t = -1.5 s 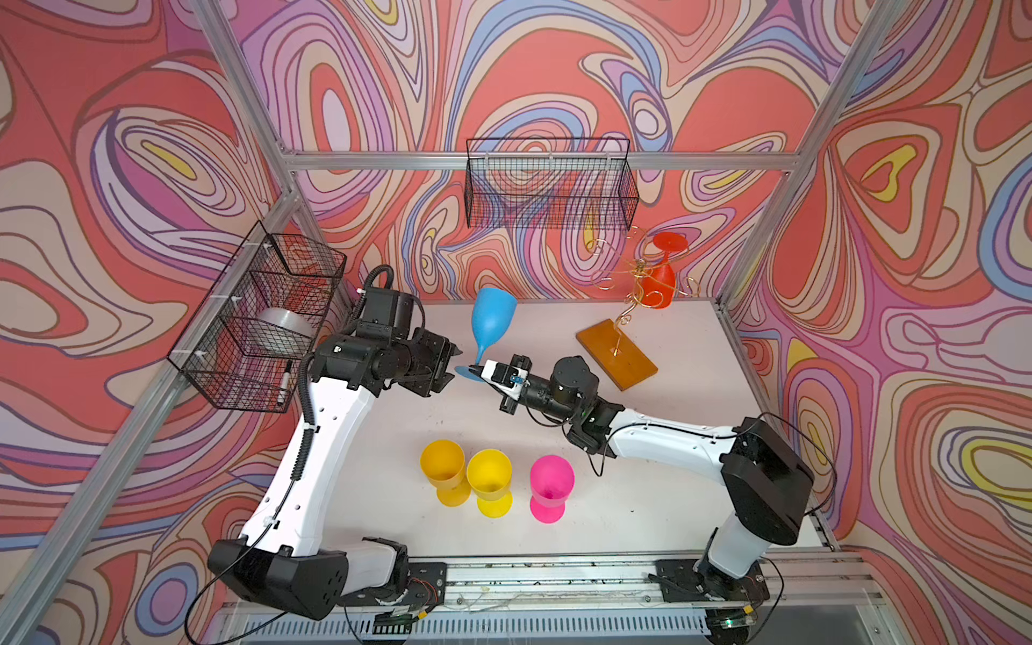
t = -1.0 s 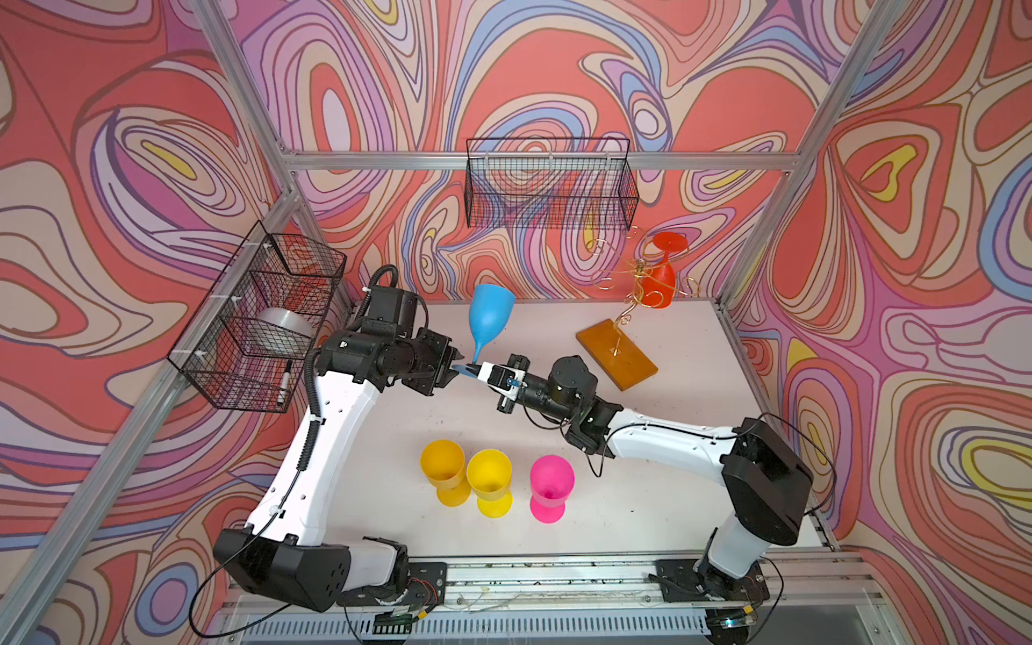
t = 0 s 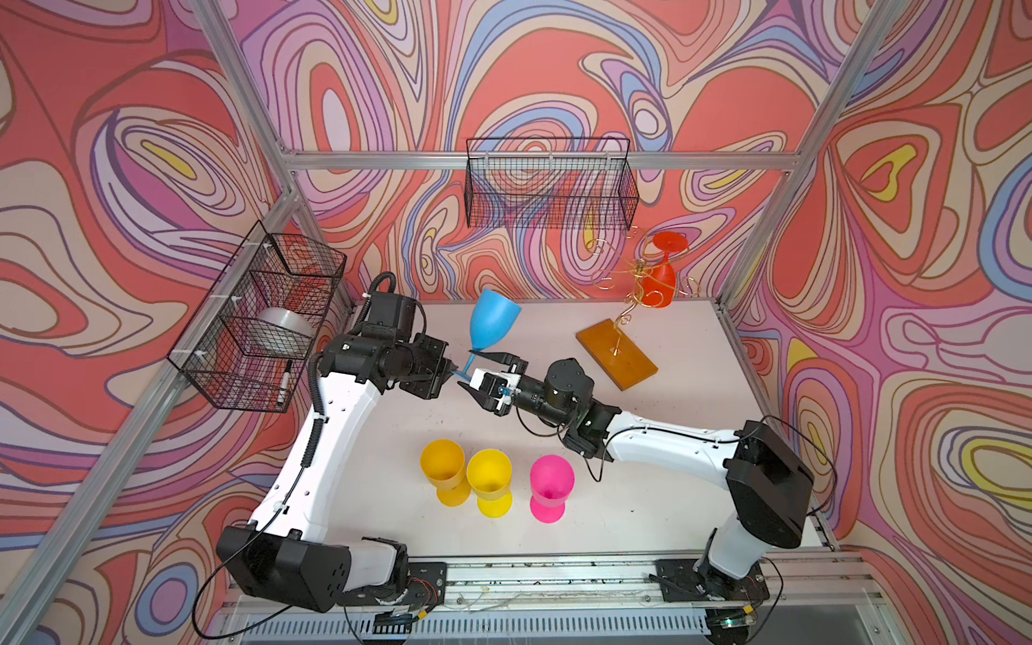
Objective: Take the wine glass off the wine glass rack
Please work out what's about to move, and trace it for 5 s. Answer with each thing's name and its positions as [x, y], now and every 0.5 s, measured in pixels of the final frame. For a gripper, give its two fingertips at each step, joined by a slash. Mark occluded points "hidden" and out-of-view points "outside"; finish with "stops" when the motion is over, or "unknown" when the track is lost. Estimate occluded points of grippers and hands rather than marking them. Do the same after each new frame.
blue wine glass: [490, 327] [486, 330] [481, 332] [481, 336] [484, 335] [485, 333] [483, 329] [481, 334] [471, 365] [468, 391] [472, 410]
robot's left gripper: [454, 370]/[455, 369] [442, 368]/[443, 367] [442, 371]/[443, 369] [447, 365]/[448, 364] [452, 357]/[453, 356] [455, 353]/[456, 352] [453, 353]/[456, 349] [420, 360]/[448, 334] [394, 361]/[430, 338] [399, 378]/[430, 353] [401, 379]/[432, 354]
robot's right gripper: [459, 382]/[469, 354] [472, 360]/[488, 332] [487, 323]/[501, 307] [491, 321]/[503, 313] [489, 314]/[501, 309] [484, 315]/[491, 312] [484, 316]/[484, 316] [479, 325]/[479, 325] [461, 357]/[461, 357] [462, 387]/[462, 387] [461, 409]/[461, 409]

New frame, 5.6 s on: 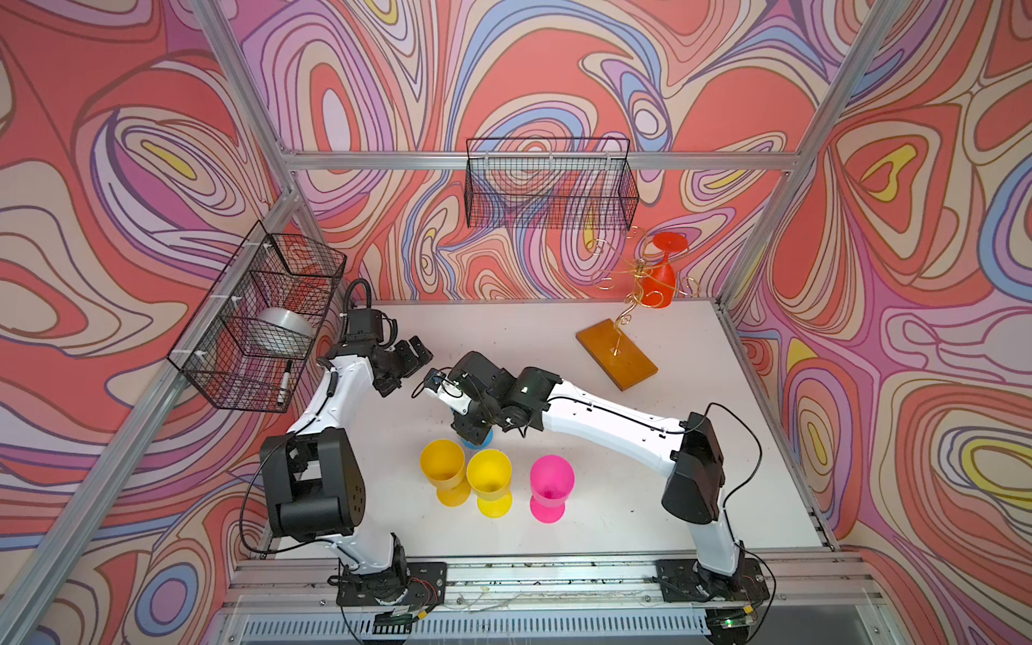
robot's left gripper: [400, 380]/[431, 356] [401, 380]/[431, 355] [402, 381]/[432, 356] [404, 378]/[433, 354] [408, 368]/[439, 347] [419, 355]/[454, 342] [445, 346]/[482, 347] [469, 349]/[503, 364] [485, 352]/[512, 373] stops
robot's right gripper: [457, 420]/[457, 420] [456, 423]/[456, 423] [449, 427]/[457, 414] [442, 402]/[458, 378] [454, 384]/[478, 359] [517, 314]/[546, 302] [636, 257]/[663, 264] [721, 235]/[733, 251] [712, 228]/[716, 242] [703, 230]/[704, 241] [700, 229]/[701, 238]

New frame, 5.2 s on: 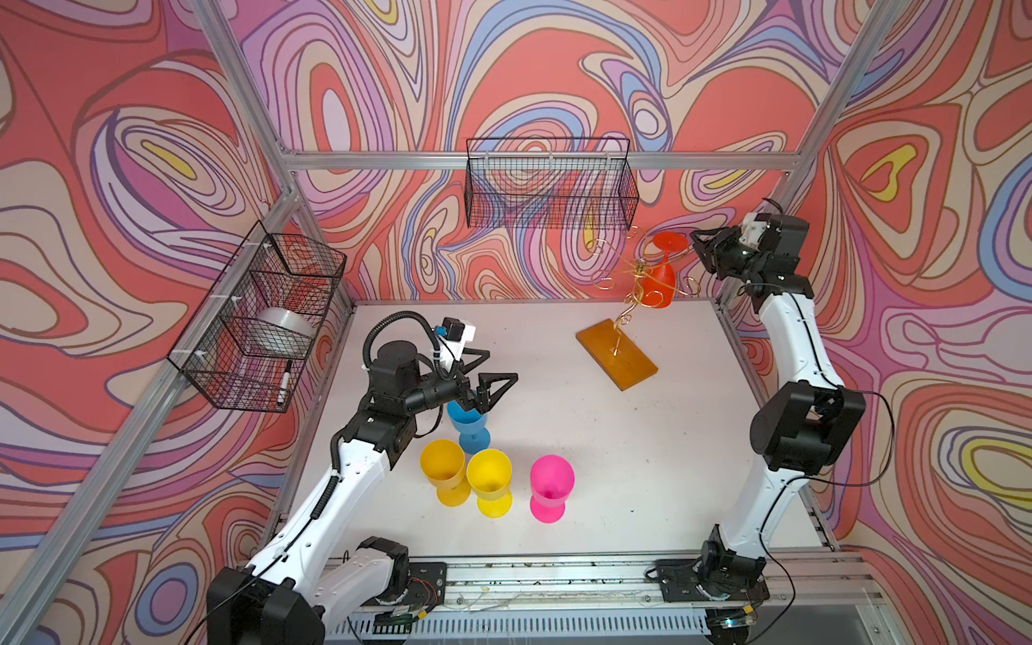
robot's right gripper: [692, 233]/[694, 242] [683, 226]/[685, 234] [687, 229]/[689, 236] [686, 230]/[689, 238] [682, 223]/[685, 231] [687, 233]/[691, 241] [698, 225]/[701, 233] [687, 230]/[689, 242] [679, 237]/[680, 249] stops

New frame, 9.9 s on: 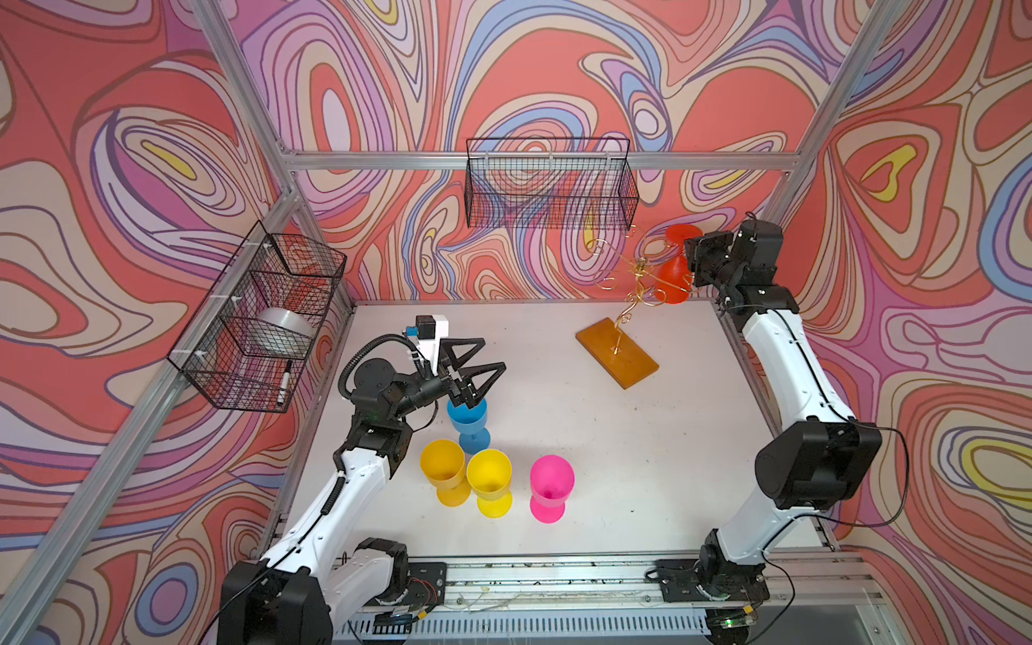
red wine glass: [674, 268] [663, 265] [653, 257] [671, 248] [706, 240] [700, 231] [623, 251] [544, 290] [516, 304] [505, 300] [500, 302]
robot's left gripper: [484, 342]/[503, 366] [484, 343]/[503, 366] [485, 344]/[503, 367] [485, 346]/[504, 368] [485, 346]/[504, 368] [483, 348]/[503, 369] [463, 331]/[493, 343] [414, 327]/[448, 312] [429, 353]/[444, 327] [449, 360]/[457, 335] [470, 361]/[474, 346]
robot's right gripper: [687, 240]/[687, 240] [672, 241]/[672, 241] [660, 235]/[660, 235] [678, 219]/[678, 219] [714, 222]/[714, 222] [719, 213]/[719, 213] [600, 270]/[600, 270] [514, 352]/[514, 352] [500, 358]/[500, 358] [494, 354]/[494, 354] [488, 359]/[488, 359]

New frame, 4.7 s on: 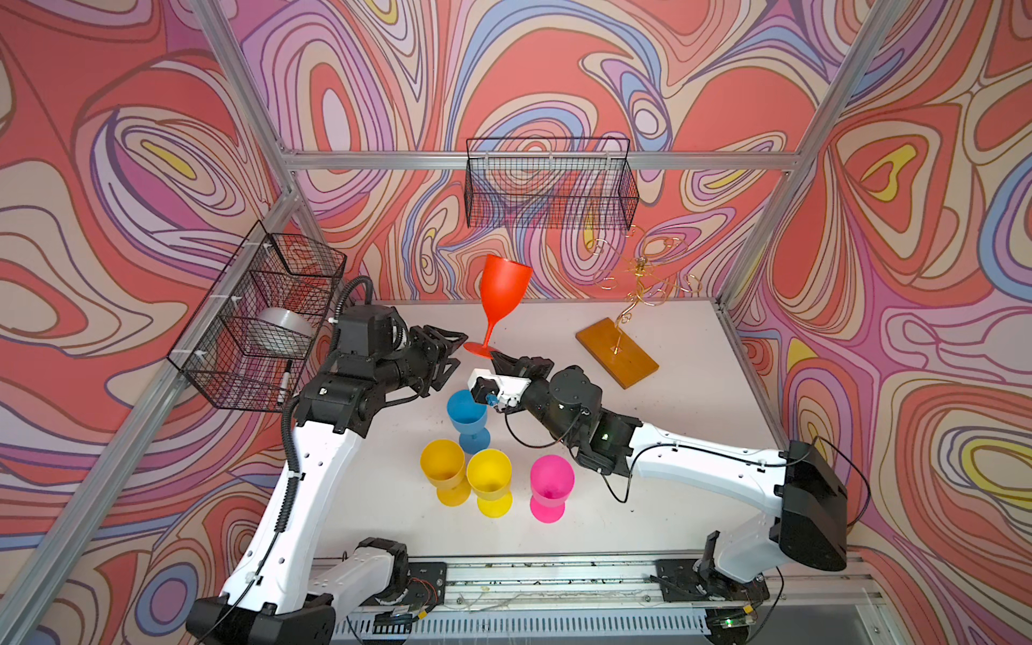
red wine glass: [501, 298] [499, 304] [491, 310] [484, 316] [490, 310] [494, 312] [498, 316] [509, 324] [520, 372] [523, 416] [520, 436]
robot's left gripper: [459, 361]/[466, 337] [473, 354]/[474, 352] [474, 356]/[474, 355] [454, 358]/[455, 357] [453, 337]/[453, 336] [455, 334]/[456, 333] [455, 333]/[456, 332] [429, 339]/[458, 324] [409, 349]/[447, 334] [409, 362]/[446, 348] [405, 362]/[443, 347]
robot's right gripper: [492, 355]/[492, 355] [487, 360]/[487, 360] [489, 361]/[507, 332] [514, 292]/[535, 273] [510, 311]/[526, 300] [508, 315]/[519, 307] [498, 309]/[498, 309] [510, 323]/[510, 323] [515, 368]/[515, 368] [514, 414]/[514, 414] [506, 429]/[507, 428]

